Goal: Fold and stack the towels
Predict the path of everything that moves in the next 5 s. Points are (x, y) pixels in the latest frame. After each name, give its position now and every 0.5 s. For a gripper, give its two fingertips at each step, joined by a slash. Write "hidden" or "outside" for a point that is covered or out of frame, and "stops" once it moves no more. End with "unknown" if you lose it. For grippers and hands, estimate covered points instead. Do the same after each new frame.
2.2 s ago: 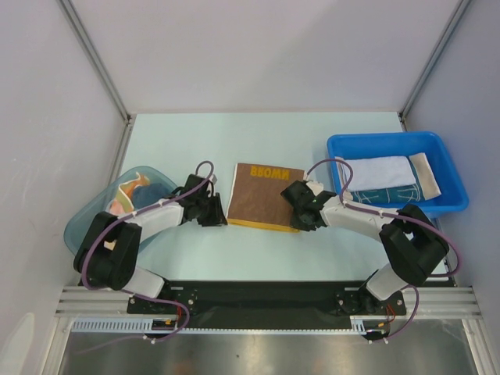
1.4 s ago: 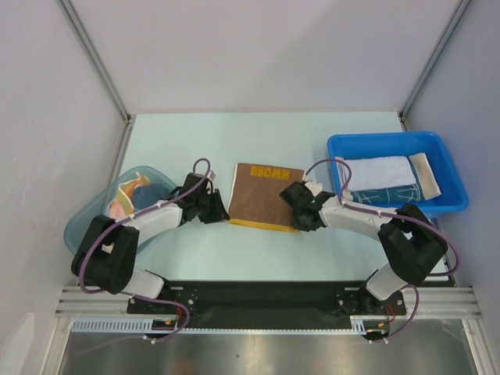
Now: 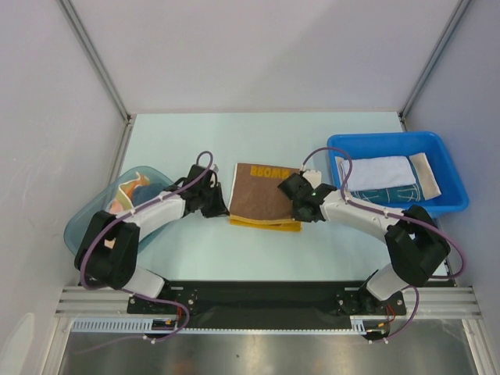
robot's left gripper: (228, 214)/(228, 214) (229, 224)/(229, 224) (230, 224)/(230, 224) (230, 224)/(230, 224) (230, 224)/(230, 224) (230, 225)/(230, 225) (230, 203)/(237, 202) (248, 179)/(254, 179) (238, 181)/(244, 180) (230, 185)/(237, 184) (225, 164)/(234, 165)
robot's right gripper: (301, 216)/(301, 216) (311, 233)/(311, 233) (304, 226)/(306, 226) (300, 228)/(303, 228) (303, 226)/(303, 226) (305, 231)/(305, 231) (303, 228)/(308, 229) (293, 184)/(294, 184) (288, 181)/(291, 180) (284, 172)/(287, 171) (289, 174)/(294, 171)

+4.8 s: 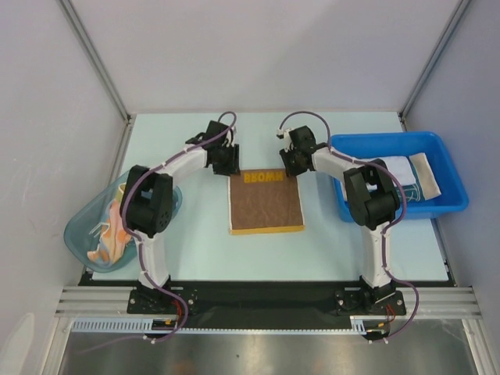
brown and yellow towel: (266, 202) (266, 202) (266, 202) (266, 201) (266, 201) (266, 205) (266, 210) stops
robot's left gripper: (230, 175)/(239, 174) (227, 168)/(236, 170) (229, 169)/(235, 172) (233, 171)/(233, 171) (232, 161)/(232, 161) (228, 182)/(228, 182) (228, 209)/(228, 209) (223, 216)/(226, 217) (229, 219)/(238, 220) (228, 230)/(239, 229) (229, 229)/(242, 226)
robot's right gripper: (288, 174)/(291, 173) (288, 168)/(294, 163) (291, 171)/(295, 167) (293, 171)/(293, 171) (298, 165)/(298, 165) (300, 184)/(300, 184) (302, 207)/(302, 207) (307, 217)/(310, 214) (303, 211)/(311, 210) (304, 213)/(314, 216) (303, 217)/(313, 221)

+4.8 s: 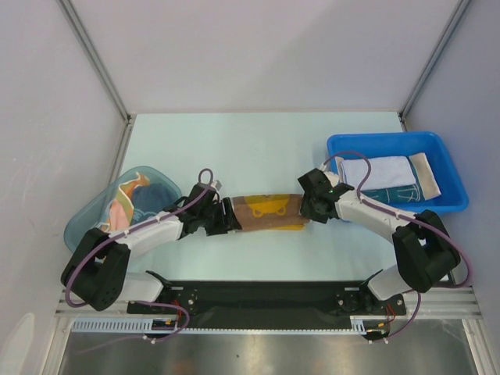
robot's left gripper: (227, 231)/(241, 227) (231, 229)/(240, 226) (235, 227)/(235, 227) (229, 212)/(229, 212) (222, 223)/(226, 223) (233, 205)/(242, 204) (234, 214)/(243, 213) (242, 197)/(252, 197) (233, 195)/(245, 194) (230, 228)/(241, 227) (223, 218)/(236, 216)
robot's right gripper: (303, 214)/(313, 218) (303, 220)/(311, 223) (307, 221)/(307, 221) (303, 218)/(303, 218) (300, 226)/(302, 227) (302, 220)/(307, 221) (300, 218)/(305, 218) (297, 203)/(302, 203) (299, 202)/(306, 202) (298, 228)/(303, 228) (296, 223)/(306, 223)

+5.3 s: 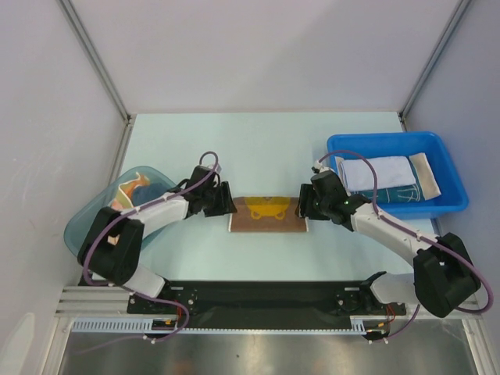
brown and yellow towel: (268, 214) (262, 216) (259, 216) (261, 213) (265, 209) (303, 188) (341, 168) (366, 160) (374, 168) stops
robot's left gripper: (223, 213)/(236, 210) (230, 216)/(230, 216) (221, 220)/(221, 220) (220, 221)/(220, 221) (209, 208)/(219, 205) (205, 203)/(217, 200) (204, 197)/(216, 195) (203, 178)/(216, 175) (199, 167)/(214, 164) (145, 175)/(161, 167) (138, 204)/(152, 196)
robot's right gripper: (296, 212)/(309, 213) (295, 212)/(310, 213) (282, 214)/(298, 214) (285, 216)/(285, 216) (292, 198)/(292, 198) (329, 172)/(329, 172) (379, 147)/(379, 147) (398, 156)/(398, 156) (399, 162)/(414, 163) (357, 136)/(384, 139) (281, 149)/(306, 143)

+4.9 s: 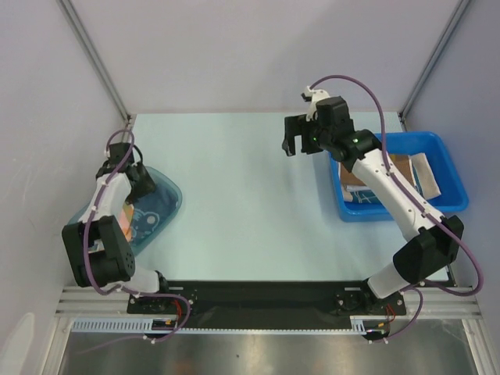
blue HELLO towel: (147, 211) (149, 206) (142, 166) (256, 193) (273, 228) (273, 228) (271, 229) (265, 230) (259, 231) stops
orange patterned towel: (116, 220) (117, 218) (127, 220) stops
robot's left gripper: (137, 200)/(151, 192) (146, 202)/(146, 202) (135, 134)/(135, 134) (239, 190)/(239, 190) (231, 235)/(244, 235) (259, 169)/(270, 172) (267, 180)/(275, 183) (267, 188)/(267, 188) (223, 198)/(223, 198) stops
robot's right gripper: (285, 145)/(311, 140) (284, 153)/(309, 147) (292, 148)/(319, 143) (304, 161)/(332, 159) (294, 189)/(313, 188) (300, 205)/(314, 207) (306, 210)/(318, 211) (307, 210)/(318, 211) (284, 197)/(295, 198) (283, 202)/(291, 202) (285, 201)/(285, 201)

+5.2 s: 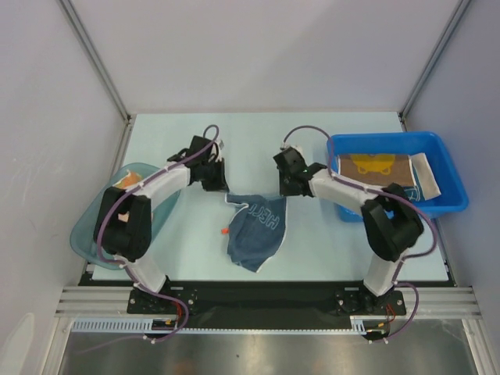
blue HELLO towel: (256, 229) (269, 188) (268, 198) (258, 183) (263, 169) (262, 161) (262, 171) (264, 182) (264, 189) stops
robot's left gripper: (228, 190)/(228, 190) (225, 148)/(225, 148) (220, 156)/(220, 156) (197, 119)/(197, 119) (217, 107)/(217, 107) (220, 103)/(220, 103) (223, 125)/(223, 125) (229, 152)/(229, 152) (230, 166)/(230, 166) (230, 187)/(230, 187) (228, 198)/(233, 199)
robot's right gripper: (286, 191)/(286, 191) (323, 149)/(323, 149) (324, 151)/(324, 151) (327, 114)/(327, 114) (298, 98)/(298, 98) (286, 92)/(286, 92) (290, 117)/(290, 117) (299, 141)/(299, 141) (298, 165)/(298, 165) (301, 186)/(301, 186) (298, 199)/(307, 197)

